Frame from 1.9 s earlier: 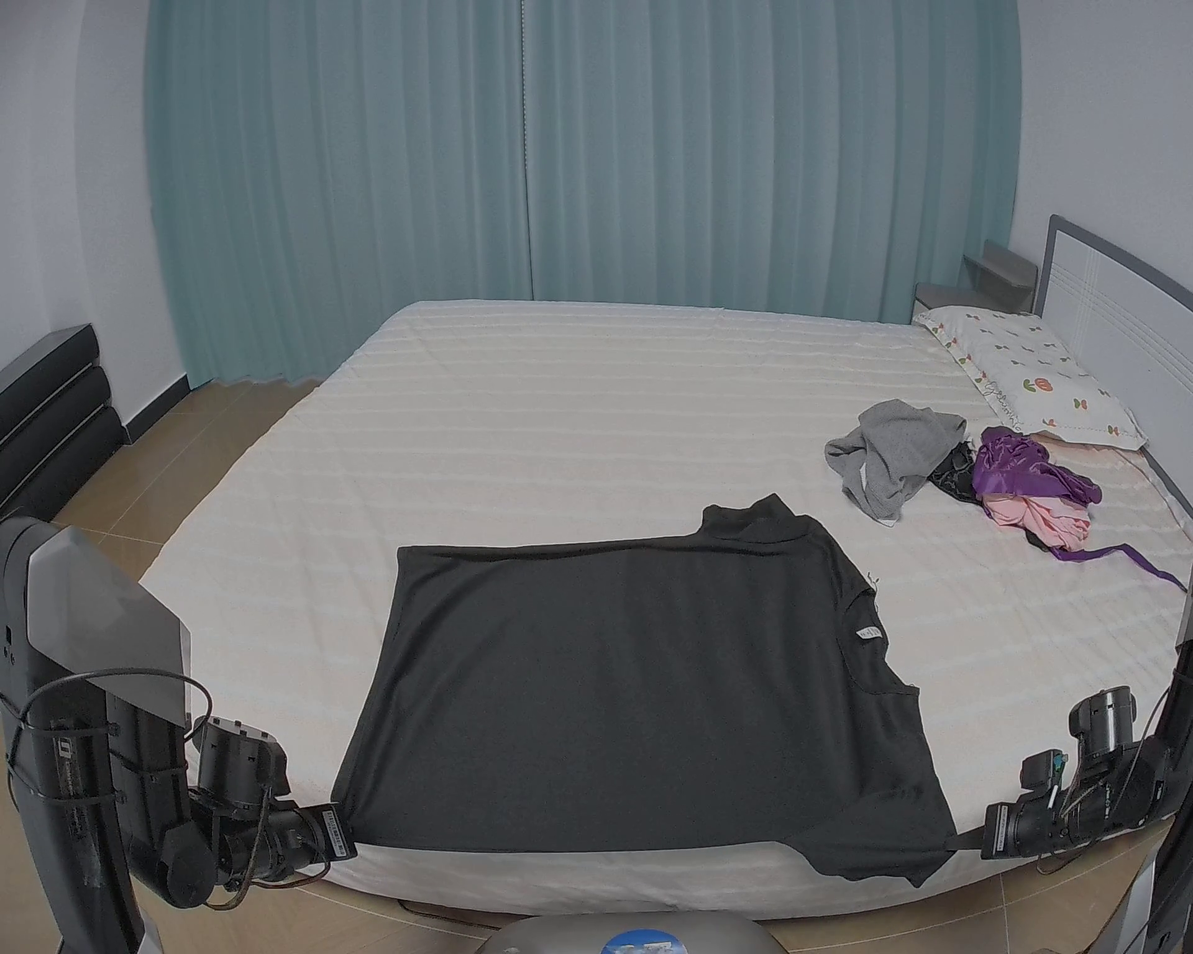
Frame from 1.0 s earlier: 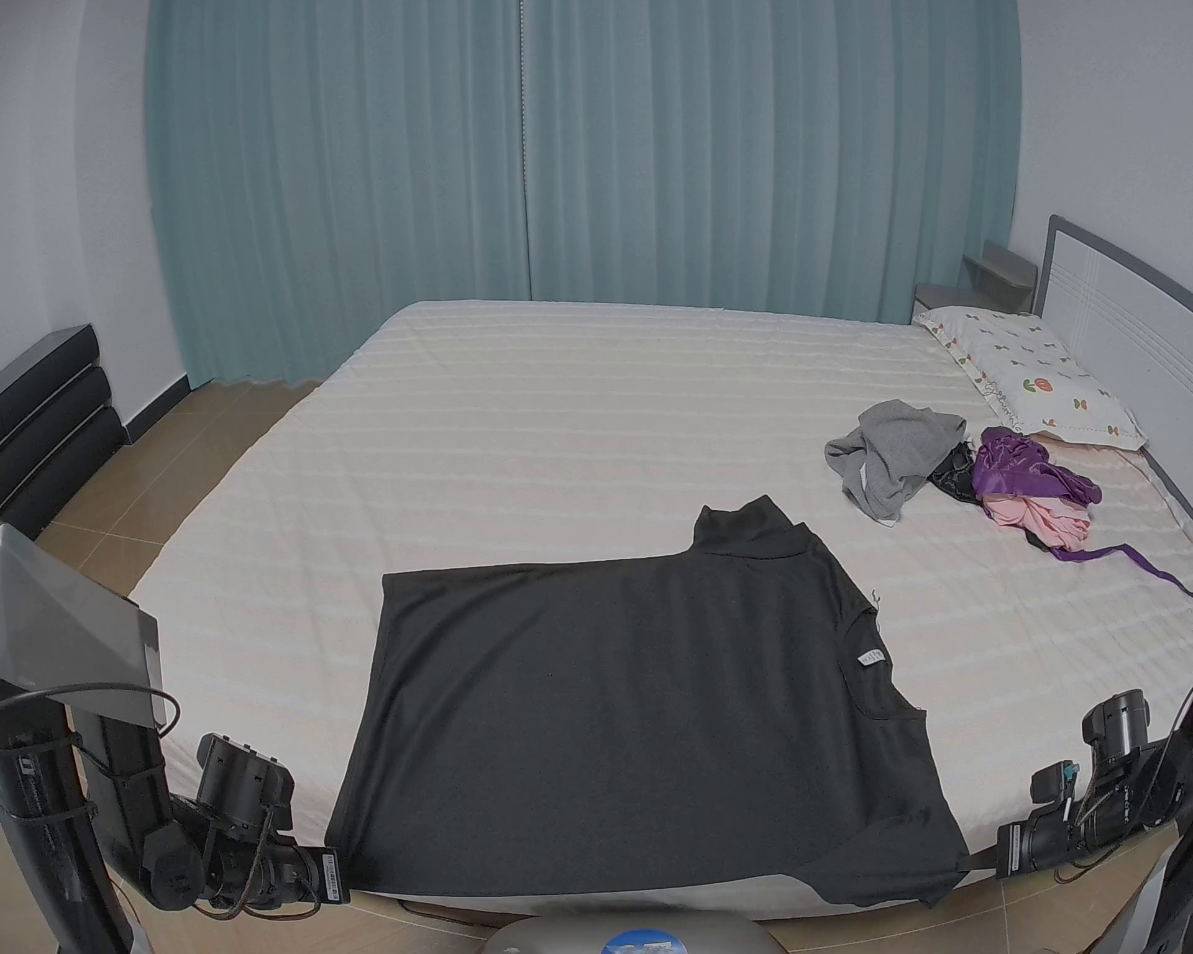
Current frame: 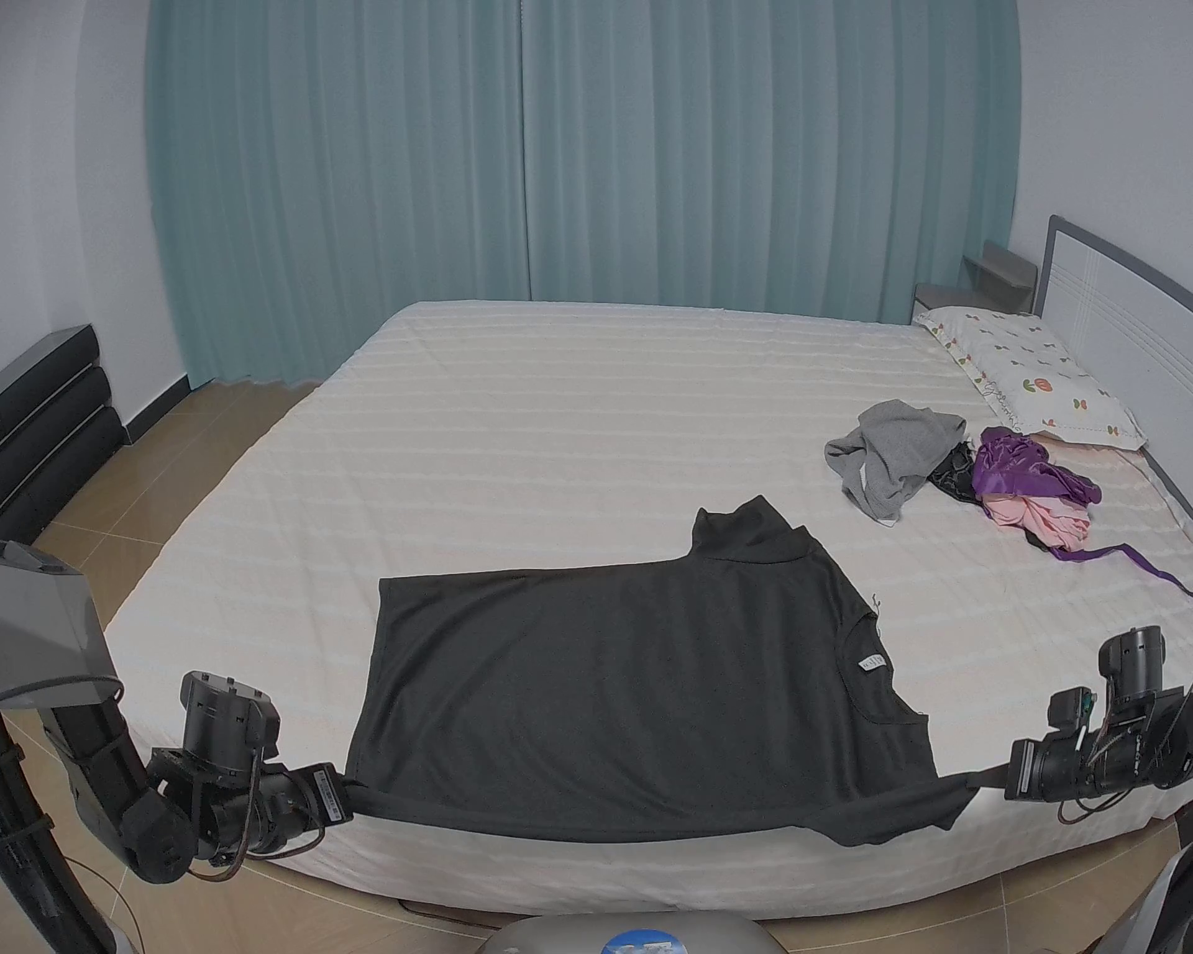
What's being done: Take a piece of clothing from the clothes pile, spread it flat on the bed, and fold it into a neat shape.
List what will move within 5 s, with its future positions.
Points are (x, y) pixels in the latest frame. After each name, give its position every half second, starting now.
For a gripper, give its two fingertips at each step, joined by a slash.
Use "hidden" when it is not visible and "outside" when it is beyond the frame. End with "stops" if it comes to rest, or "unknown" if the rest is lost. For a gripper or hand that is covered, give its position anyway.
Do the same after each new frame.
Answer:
robot's left gripper: (333, 795)/(338, 794) (318, 780)/(322, 779) (322, 762)/(327, 760) (332, 746)/(337, 744) (345, 720)/(350, 718) (350, 716)/(354, 714) (363, 713)/(367, 710) (366, 712)/(370, 710) (351, 721)/(380, 702) (336, 718)/(387, 662) (334, 738)/(378, 676)
robot's right gripper: (970, 784)/(973, 784) (958, 751)/(961, 751) (967, 722)/(970, 723) (957, 702)/(960, 703) (934, 680)/(937, 681) (920, 675)/(923, 676) (904, 677)/(907, 678) (890, 673)/(893, 674) (867, 665)/(899, 679) (864, 674)/(908, 716) (834, 687)/(880, 737)

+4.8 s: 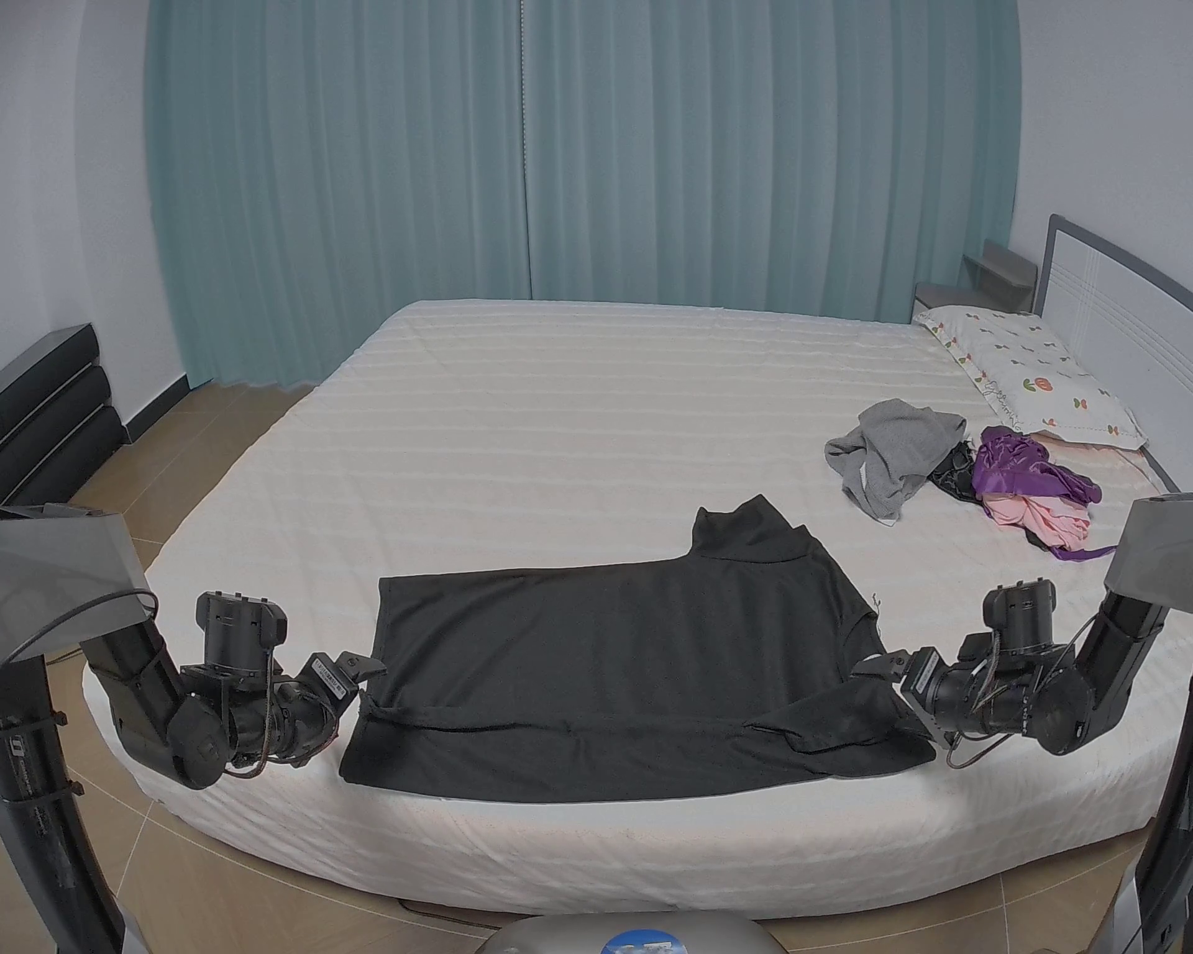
black T-shirt: (641, 674) (641, 674) (641, 674) (641, 674) (641, 674) (641, 674) (641, 680) (641, 697) stops
robot's left gripper: (334, 732)/(381, 670) (335, 740)/(379, 678) (336, 742)/(380, 681) (336, 742)/(380, 681) (336, 743)/(380, 682) (336, 743)/(381, 683) (335, 743)/(380, 682) (354, 745)/(407, 690) (356, 735)/(405, 687) (367, 711)/(370, 708) (359, 705)/(361, 702)
robot's right gripper: (856, 672)/(898, 723) (825, 695)/(874, 742) (828, 703)/(867, 739) (854, 719)/(857, 722) (859, 729)/(862, 732) (843, 725)/(897, 763) (857, 697)/(910, 742) (855, 696)/(907, 741) (855, 698)/(909, 741) (852, 681)/(900, 716) (849, 693)/(898, 711)

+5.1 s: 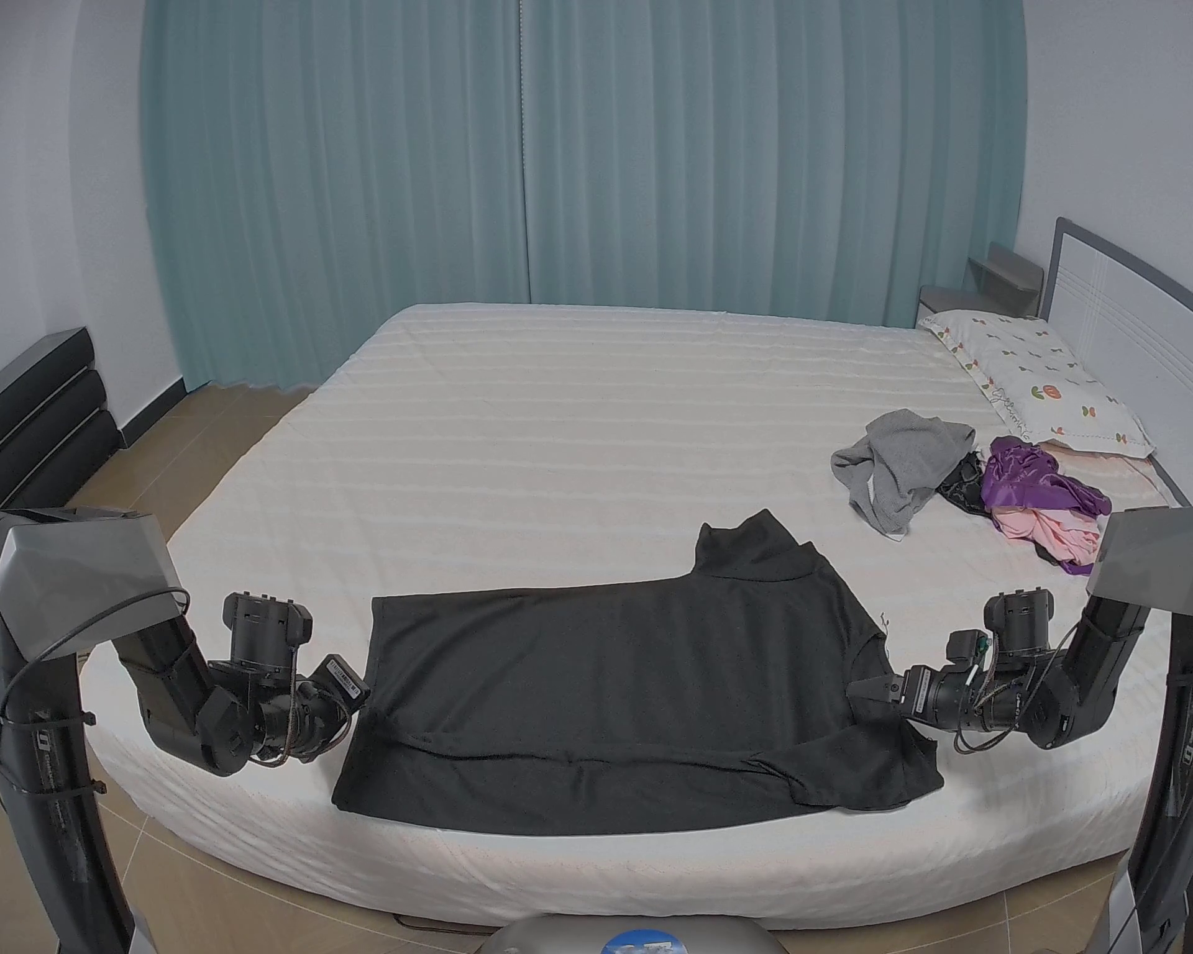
robot's left gripper: (359, 705)/(361, 702) (358, 706)/(361, 703) (358, 708)/(360, 704) (342, 727)/(386, 683) (354, 723)/(419, 693) (370, 719)/(409, 702) (365, 710)/(368, 708) (345, 710)/(349, 708) (329, 713)/(332, 711) (312, 726)/(316, 724) (309, 733)/(313, 731)
robot's right gripper: (851, 690)/(899, 708) (853, 699)/(902, 709) (882, 718)/(885, 718) (889, 713)/(891, 713) (885, 717)/(888, 717) (884, 718)/(887, 718) (889, 709)/(891, 710) (902, 683)/(905, 684) (907, 674)/(909, 674) (925, 683)/(927, 684) (935, 682)/(937, 683)

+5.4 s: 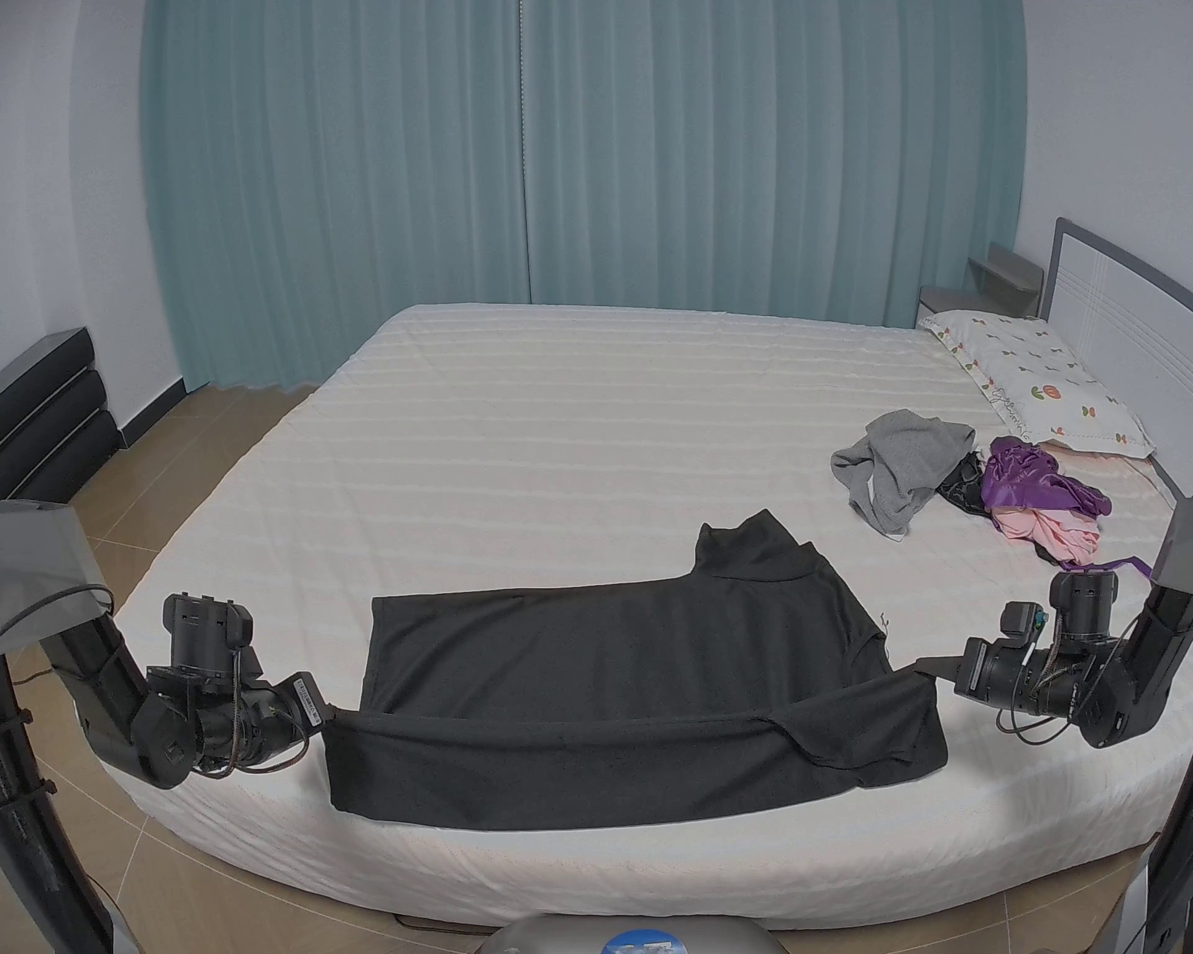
black T-shirt: (641, 695) (641, 693) (641, 693) (641, 693) (630, 693) (621, 714) (617, 725) stops
robot's left gripper: (324, 715)/(327, 713) (345, 713)/(348, 711) (328, 735)/(378, 705) (312, 747)/(363, 694) (308, 759)/(358, 704) (305, 744)/(350, 684) (307, 725)/(351, 665) (323, 651)/(372, 603) (333, 641)/(383, 603) (352, 626)/(355, 624) (347, 615)/(349, 613)
robot's right gripper: (919, 665)/(921, 666) (896, 670)/(899, 671) (870, 662)/(909, 682) (882, 655)/(920, 691) (889, 654)/(924, 694) (885, 659)/(920, 699) (883, 662)/(918, 701) (878, 668)/(914, 707) (871, 677)/(908, 715) (857, 662)/(898, 698) (818, 583)/(863, 618)

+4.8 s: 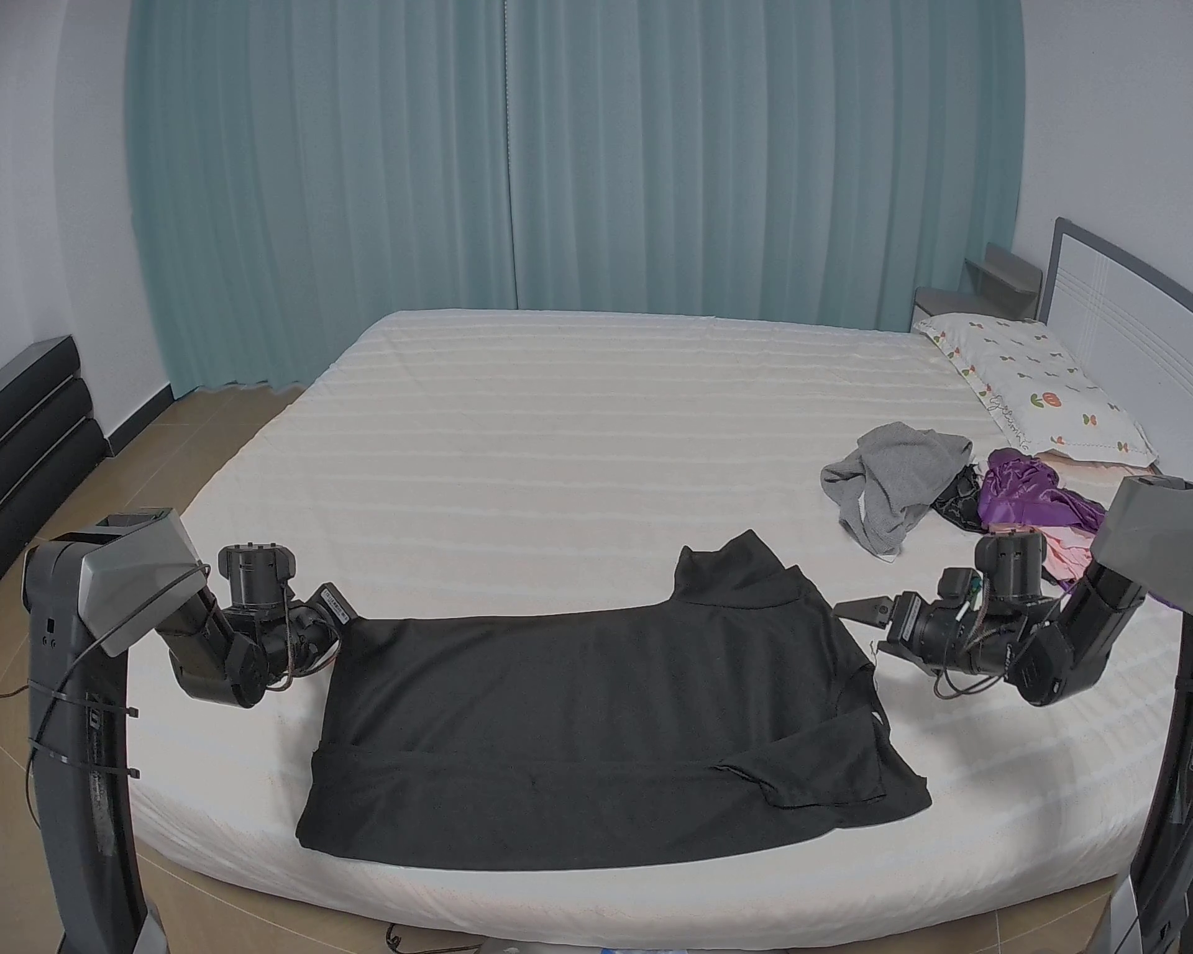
robot's left gripper: (349, 618)/(351, 615) (345, 616)/(347, 613) (344, 621)/(346, 618) (344, 622)/(347, 619) (342, 616)/(344, 613) (328, 598)/(331, 595) (309, 581)/(311, 578) (310, 585)/(313, 581) (314, 600)/(316, 597) (313, 623)/(315, 620) (308, 659)/(311, 656)
robot's right gripper: (836, 614)/(880, 648) (793, 558)/(842, 592) (771, 553)/(820, 583) (780, 564)/(804, 578) (801, 564)/(804, 566) (820, 542)/(822, 544) (824, 540)/(826, 542) (831, 528)/(834, 530) (832, 547)/(835, 549) (839, 572)/(842, 574) (851, 618)/(854, 620)

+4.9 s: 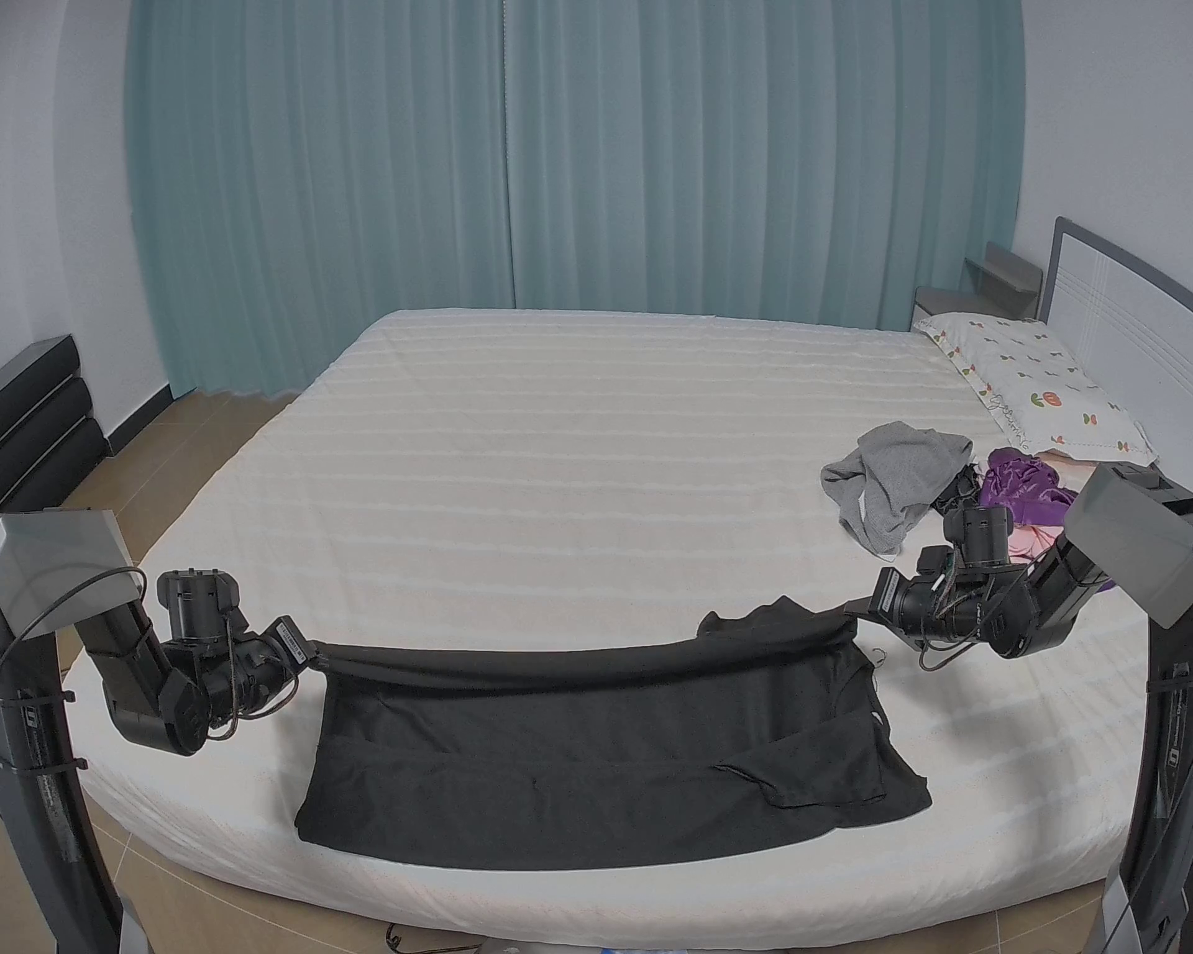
robot's left gripper: (309, 651)/(312, 648) (308, 692)/(310, 689) (312, 718)/(315, 716) (290, 729)/(342, 690) (301, 687)/(351, 643) (325, 686)/(351, 669) (321, 683)/(324, 680) (320, 688)/(323, 685) (321, 684)/(324, 682) (324, 673)/(333, 663) (321, 705)/(365, 657)
robot's right gripper: (849, 609)/(852, 611) (867, 651)/(870, 653) (865, 685)/(868, 687) (846, 649)/(890, 678) (838, 612)/(879, 649) (836, 616)/(877, 652) (828, 614)/(869, 654) (828, 622)/(865, 656) (854, 635)/(857, 637) stops

